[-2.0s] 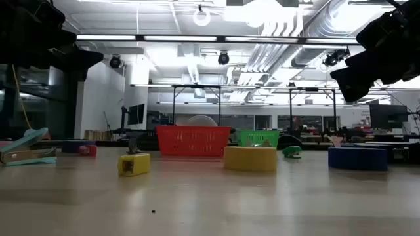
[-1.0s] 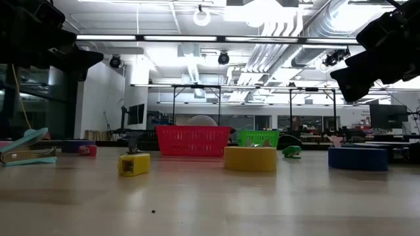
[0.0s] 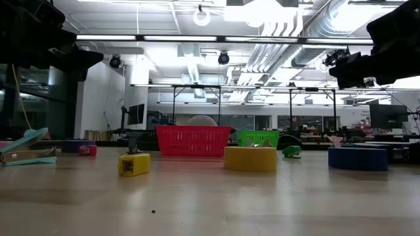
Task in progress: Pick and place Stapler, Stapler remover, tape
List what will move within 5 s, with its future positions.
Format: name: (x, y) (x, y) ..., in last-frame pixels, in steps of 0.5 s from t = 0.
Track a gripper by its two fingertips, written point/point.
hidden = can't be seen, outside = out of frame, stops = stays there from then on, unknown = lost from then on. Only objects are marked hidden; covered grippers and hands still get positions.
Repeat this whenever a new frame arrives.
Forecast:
robot's right gripper: (347, 67)/(332, 71) (361, 60)/(341, 65) (328, 71)/(321, 80) (315, 84)/(319, 93) (322, 93)/(330, 97) (325, 123)/(336, 125) (330, 129)/(343, 131) (333, 144)/(347, 145) (324, 151)/(336, 151) (324, 152)/(337, 152) (331, 152)/(339, 152)

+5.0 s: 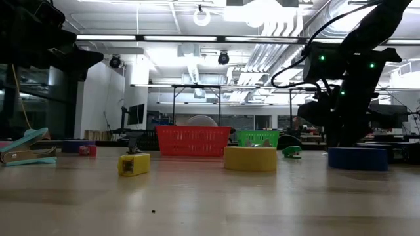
pink staple remover: (332, 147) (304, 124) (280, 110) (267, 128) (257, 139) (253, 142) stops
teal tape roll: hidden hidden (346, 149) (346, 149) (346, 149) (346, 149) (346, 149) (346, 149) (345, 149) (333, 140) (294, 114)
robot's right gripper: (331, 152)/(339, 152) (322, 149)/(325, 149) (276, 108)/(278, 108) (263, 129)/(264, 129) (261, 133)/(267, 133) (297, 117)/(306, 116) (327, 137)/(338, 136) (333, 150)/(345, 150) (337, 152)/(340, 151) (324, 143)/(326, 143) (284, 113)/(285, 113)

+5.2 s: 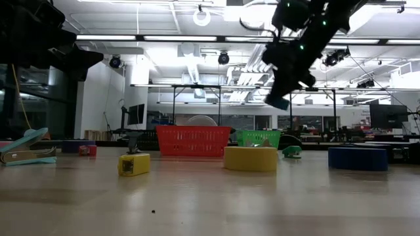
teal tape roll: (277, 102) (261, 86) (243, 65) (214, 45) (197, 28) (197, 23) (202, 28) (206, 33) (205, 31) (201, 24) (198, 19)
robot's left gripper: (98, 59)/(73, 40) (91, 58)/(66, 28) (103, 65)/(88, 40) (112, 32)/(101, 15) (123, 38)/(122, 25) (160, 34)/(164, 22) (191, 43)/(197, 33) (188, 49)/(194, 41) (191, 37)/(195, 26) (193, 33)/(196, 21) (194, 25)/(194, 25)
robot's right gripper: (268, 101)/(270, 101) (254, 85)/(255, 85) (237, 61)/(237, 62) (209, 39)/(209, 40) (192, 21)/(192, 23) outside/(197, 2) (196, 6)/(195, 8) (202, 22)/(201, 24) (206, 15)/(206, 17) (198, 7)/(197, 9) (198, 7)/(197, 9)

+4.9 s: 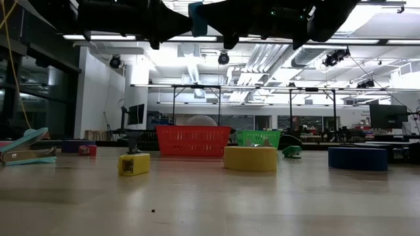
teal tape roll: (198, 19) (197, 21) (186, 59) (171, 80) (157, 102) (150, 117) (154, 123) hidden hidden hidden hidden
robot's left gripper: (194, 27)/(195, 25) (194, 25)/(194, 25) (176, 62)/(176, 62) (149, 102)/(149, 102) (138, 115)/(139, 115) (143, 124)/(144, 124) (145, 125)/(146, 125) (144, 122)/(150, 122) (152, 111)/(158, 109) (161, 94)/(168, 93) (161, 95)/(167, 93)
robot's right gripper: (198, 7)/(197, 9) (197, 9)/(196, 15) (204, 41)/(208, 49) (214, 65)/(221, 68) (228, 86)/(235, 87) (245, 76)/(251, 78) (256, 82)/(262, 83) (258, 85)/(263, 86) (280, 92)/(282, 97) (339, 82)/(326, 94) (377, 118)/(353, 123)

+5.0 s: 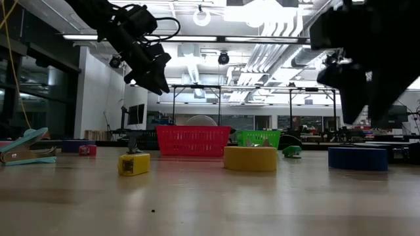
dark blue tape roll: (358, 159) (358, 159) (365, 159) (301, 96) (238, 33) (222, 17) (216, 14) (209, 13) (208, 12) (209, 30) (185, 64)
robot's left gripper: (161, 95)/(167, 93) (161, 95)/(167, 94) (160, 96)/(167, 94) (171, 91)/(176, 88) (201, 58)/(203, 53) (208, 42)/(208, 36) (212, 25)/(210, 18) (213, 19)/(211, 13) (213, 16)/(213, 15) (212, 33)/(212, 33) (176, 79)/(177, 79)
robot's right gripper: (377, 118)/(353, 123) (393, 156)/(368, 156) (384, 166)/(379, 165) (299, 100)/(296, 100) (227, 22)/(226, 22) (219, 21)/(218, 21) (210, 12)/(210, 13) (205, 9)/(205, 9) (205, 8)/(205, 9) (206, 19)/(208, 23) (222, 41)/(227, 43)

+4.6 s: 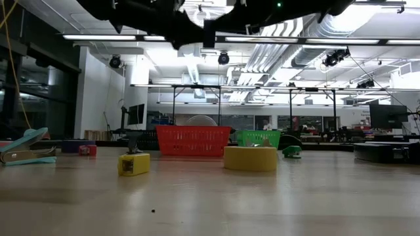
dark blue tape roll: (209, 34) (179, 72) (153, 105) (150, 124) hidden hidden hidden hidden hidden hidden hidden
purple tape roll: (79, 146) (79, 146) (79, 146) (79, 146) (79, 146) (79, 146) (79, 146) (79, 146) (78, 146) (99, 135) (136, 115)
robot's left gripper: (210, 43)/(210, 42) (169, 84)/(170, 85) (147, 109)/(148, 109) (143, 131)/(145, 131) (142, 132)/(146, 133) (136, 121)/(144, 122) (92, 121)/(99, 122) (69, 135)/(76, 137) (65, 143)/(71, 145) (77, 144)/(78, 145) (131, 113)/(132, 113)
robot's right gripper: (210, 25)/(213, 28) (223, 42)/(227, 44) (223, 42)/(227, 45) (224, 45)/(228, 47) (225, 47)/(229, 49) (226, 49)/(230, 52) (227, 52)/(231, 54) (230, 56)/(233, 57) stops

